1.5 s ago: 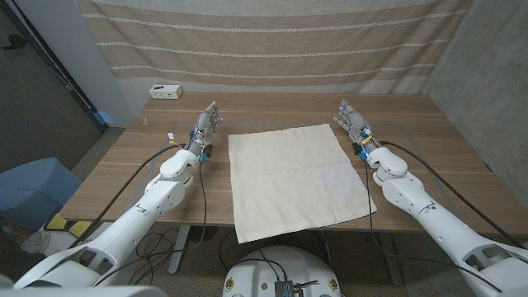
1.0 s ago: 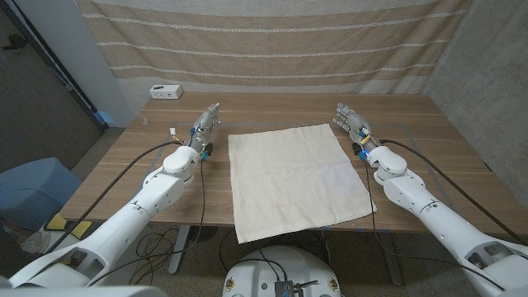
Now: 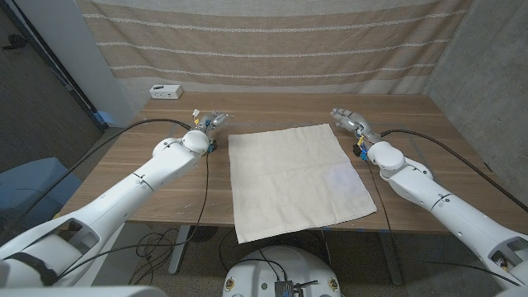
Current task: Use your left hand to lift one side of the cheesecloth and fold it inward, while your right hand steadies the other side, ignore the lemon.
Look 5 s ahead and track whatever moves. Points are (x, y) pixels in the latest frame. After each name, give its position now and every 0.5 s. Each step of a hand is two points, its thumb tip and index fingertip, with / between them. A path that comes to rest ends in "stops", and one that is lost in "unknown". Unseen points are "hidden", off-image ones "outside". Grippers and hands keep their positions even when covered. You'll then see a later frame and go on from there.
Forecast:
left robot hand: (222, 126)/(233, 116) (225, 129)/(236, 121) (228, 133)/(239, 126) (232, 136)/(242, 131) (234, 137)/(245, 136) (233, 138)/(242, 137) (232, 139)/(238, 137) (230, 139)/(234, 137) (229, 139)/(231, 136) (229, 138)/(232, 135) (235, 137)/(238, 135)
right robot hand: (336, 125)/(331, 113) (329, 126)/(327, 117) (322, 128)/(323, 121) (317, 130)/(319, 125) (316, 132)/(319, 128) (317, 133)/(319, 130) stops

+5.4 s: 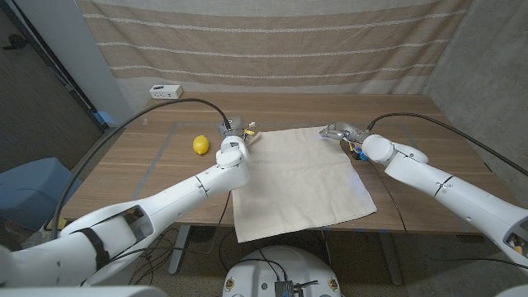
cream cheesecloth: (294, 181) (297, 181) (300, 180) (304, 177) (309, 173) (315, 170) stops
left robot hand: (248, 135)/(252, 133) (264, 129)/(267, 125) (273, 118)/(276, 115) (281, 110)/(284, 106) (295, 105)/(299, 101) (309, 103)/(314, 100) (321, 104)/(325, 101) (329, 109)/(332, 106) (337, 116)/(337, 107) (344, 123)/(341, 109) (343, 122)/(336, 108)
right robot hand: (319, 134)/(321, 132) (319, 134)/(321, 132) (320, 134)/(321, 132) (320, 135)/(321, 132) (321, 136)/(321, 133) (322, 137)/(322, 134) (325, 138)/(325, 135) (327, 139)/(328, 136) (331, 139)/(332, 136) (334, 139)/(336, 135) (335, 137)/(337, 133)

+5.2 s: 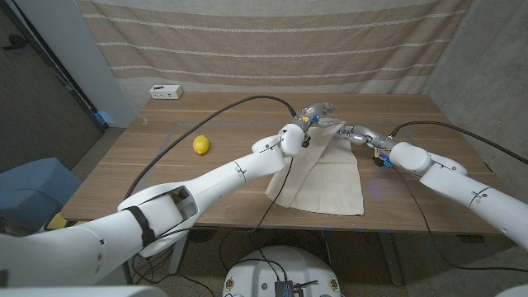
left robot hand: (342, 121)/(334, 107) (329, 125)/(319, 108) (318, 133)/(307, 117) (310, 141)/(304, 129) (307, 146)/(306, 136) (304, 150)/(309, 143) (299, 158)/(304, 154) (293, 166)/(300, 165) (287, 177)/(297, 174) (281, 187)/(294, 185) (279, 194)/(292, 192)
right robot hand: (335, 136)/(337, 132) (338, 125)/(340, 118) (341, 120)/(345, 111) (340, 120)/(345, 111) (337, 122)/(342, 114) (334, 125)/(339, 116) (333, 126)/(337, 118) (331, 128)/(335, 120) (327, 129)/(333, 121) (324, 130)/(330, 122) (322, 131)/(328, 123)

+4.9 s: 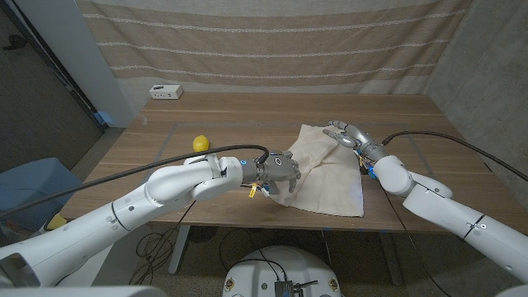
left robot hand: (278, 193)/(291, 191) (280, 196)/(293, 196) (283, 199)/(293, 196) (286, 199)/(294, 195) (292, 191)/(298, 186) (301, 175)/(307, 172) (314, 164)/(318, 160) (331, 152)/(335, 149) (348, 146)/(353, 141) (357, 148)/(369, 122) (346, 162)/(354, 137)
right robot hand: (323, 130)/(328, 123) (322, 132)/(328, 124) (322, 131)/(328, 124) (322, 131)/(328, 123) (322, 130)/(328, 122) (323, 129)/(328, 122) (323, 129)/(328, 121) (324, 127)/(330, 120) (328, 126)/(333, 118) (331, 125)/(336, 116) (331, 122)/(336, 114)

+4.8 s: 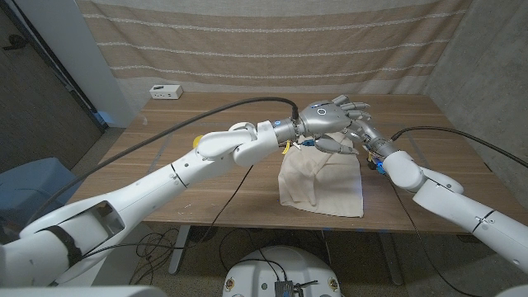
cream cheesecloth: (321, 172) (321, 172) (321, 172) (321, 172) (321, 172) (321, 172) (321, 172) (324, 172) (329, 172) (335, 173) (342, 174)
left robot hand: (357, 153)/(365, 120) (328, 176)/(338, 162) (312, 186)/(327, 172) (300, 192)/(319, 179) (296, 190)/(318, 179) (298, 189)/(320, 181) (307, 182)/(320, 178) (318, 173)/(326, 169) (333, 159)/(340, 155) (347, 153)/(355, 149) (362, 158)/(369, 151)
right robot hand: (332, 124)/(337, 116) (329, 120)/(335, 112) (330, 118)/(337, 110) (331, 117)/(338, 109) (331, 118)/(339, 110) (332, 119)/(340, 111) (334, 118)/(341, 110) (334, 117)/(342, 109) (336, 116)/(342, 108) (337, 115)/(343, 106) (340, 113)/(345, 104)

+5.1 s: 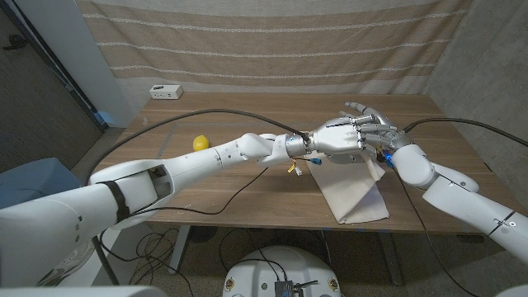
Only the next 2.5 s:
left robot hand: (365, 158)/(372, 152) (365, 150)/(377, 134) (365, 141)/(382, 116) (359, 125)/(375, 92) (318, 97)/(316, 59) (284, 80)/(277, 55)
right robot hand: (340, 113)/(346, 104) (340, 107)/(345, 97) (340, 102)/(345, 91) (339, 96)/(342, 84) (336, 91)/(341, 83) (343, 98)/(341, 80)

